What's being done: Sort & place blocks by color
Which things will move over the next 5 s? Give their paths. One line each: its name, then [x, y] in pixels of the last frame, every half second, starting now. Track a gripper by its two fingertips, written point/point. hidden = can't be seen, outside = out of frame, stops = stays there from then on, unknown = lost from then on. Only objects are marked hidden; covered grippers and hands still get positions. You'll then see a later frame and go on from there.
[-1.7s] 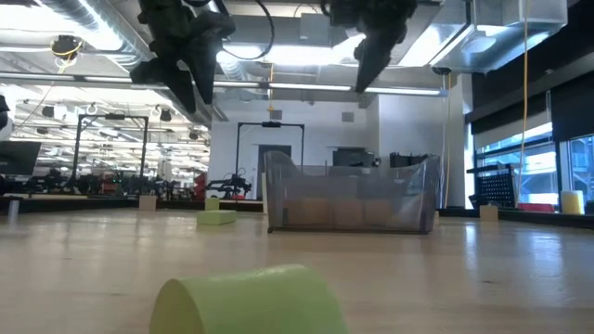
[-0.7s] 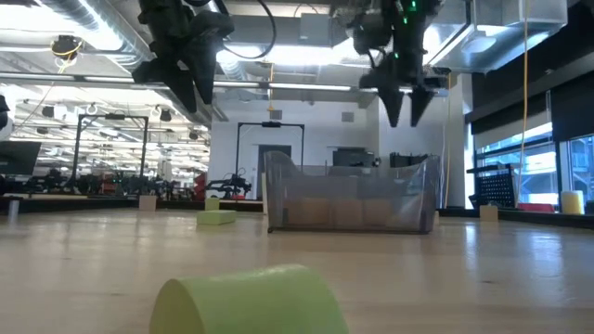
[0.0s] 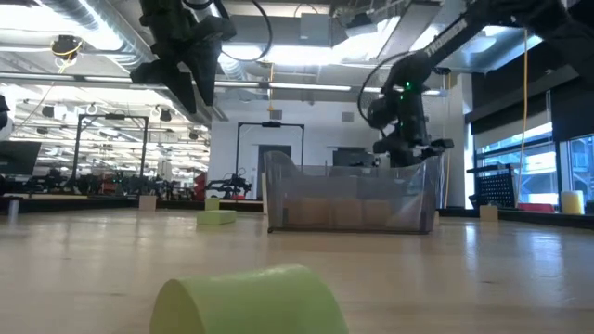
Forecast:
robot's right gripper: [410, 183]/[428, 182] [419, 203]/[438, 201] [413, 208]/[432, 208] [407, 207]/[425, 209] [399, 206]/[415, 209] [396, 210]/[409, 208] [400, 210]/[413, 207] [397, 210]/[412, 208] [397, 212]/[413, 211] [403, 216]/[413, 215] [404, 197]/[411, 197]

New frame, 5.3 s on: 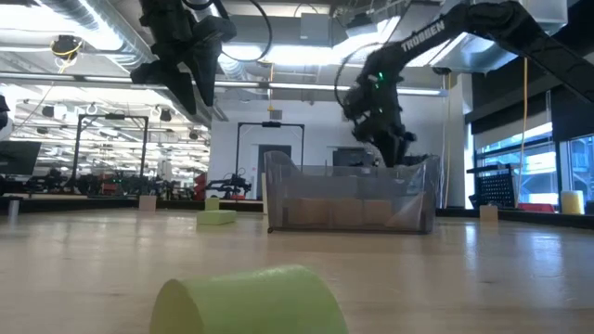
robot's right gripper: [392, 172]/[397, 172] [332, 152]/[336, 155] [324, 180]/[328, 182] [322, 185]/[328, 187] [363, 155]/[370, 159] [418, 138]/[424, 138] [459, 154]/[467, 153] [461, 183]/[475, 184] [460, 199]/[475, 198] [463, 202]/[479, 202] [468, 196]/[484, 195]

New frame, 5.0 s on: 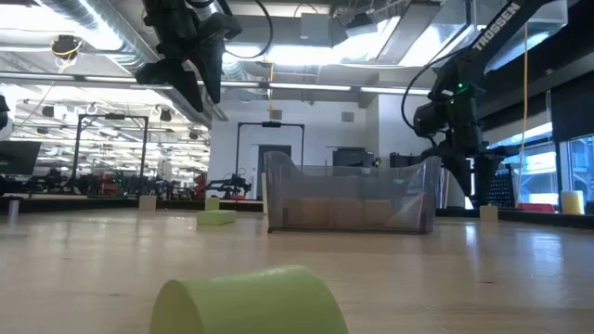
robot's left gripper: [204, 110]/[218, 102] [204, 110]/[218, 102] [205, 110]/[217, 103] [205, 110]/[217, 103] [192, 115]/[205, 108] [166, 127]/[182, 126] [135, 135]/[151, 137] [138, 162]/[154, 164] [144, 171]/[160, 172] [145, 171]/[161, 172] [153, 172]/[171, 171]
robot's right gripper: [468, 196]/[484, 195] [464, 201]/[481, 201] [462, 204]/[478, 203] [462, 195]/[478, 194] [445, 149]/[459, 151] [424, 100]/[432, 106] [414, 80]/[414, 89] stops

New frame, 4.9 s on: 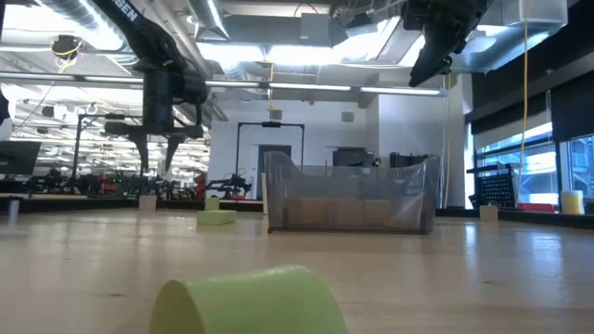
wooden cube: [148, 203] [148, 203] [148, 203] [148, 203] [148, 203] [159, 195] [184, 176] [208, 157] [242, 156] [275, 154] hidden
robot's left gripper: [150, 172]/[167, 171] [147, 184]/[172, 184] [140, 195]/[165, 197] [138, 203]/[163, 206] [142, 203]/[161, 205] [149, 204]/[161, 205] [165, 197]/[176, 196] [207, 159]/[216, 157] [273, 139]/[280, 134] [285, 164]/[292, 159] [286, 163]/[294, 157]

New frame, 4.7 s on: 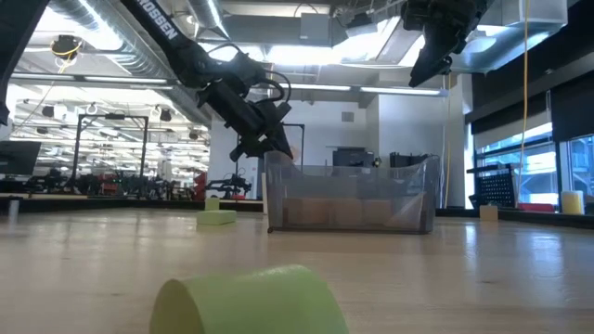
robot's left gripper: [285, 164]/[293, 158] [286, 162]/[293, 155] [282, 164]/[290, 158] [283, 170]/[291, 164] [283, 170]/[291, 164] [282, 150]/[293, 141] [231, 120]/[244, 115] [169, 115]/[188, 111] [178, 127]/[204, 118] stops
robot's right gripper: [412, 78]/[411, 87] [412, 78]/[411, 87] [412, 78]/[411, 87] [412, 78]/[411, 87] [412, 78]/[411, 87] [412, 78]/[411, 87] [412, 78]/[411, 87] [412, 78]/[411, 87] [412, 78]/[410, 87] [411, 77]/[410, 86] [402, 70]/[402, 80]

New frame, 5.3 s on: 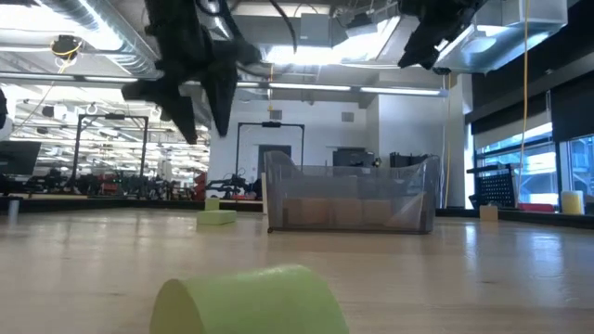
green rectangular block: [216, 217] [216, 217] [224, 218] [231, 218] [236, 218] [205, 214] [228, 150] [268, 73] [291, 20] [289, 6] hidden
gray translucent bin: [352, 195] [352, 195] [358, 195] [365, 195] [373, 196] stops
robot's left gripper: [197, 143]/[223, 135] [204, 199]/[231, 198] [211, 217]/[238, 218] [221, 214]/[248, 214] [213, 225]/[238, 228] [201, 220]/[213, 222] [212, 167]/[222, 165] [274, 62]/[279, 48] [294, 26]/[296, 8] outside outside
robot's right gripper: [405, 53]/[400, 66] [410, 37]/[399, 51] [410, 35]/[399, 50] [409, 34]/[398, 49] [408, 34]/[397, 49] [409, 29]/[398, 45] outside/[415, 2] outside outside outside outside

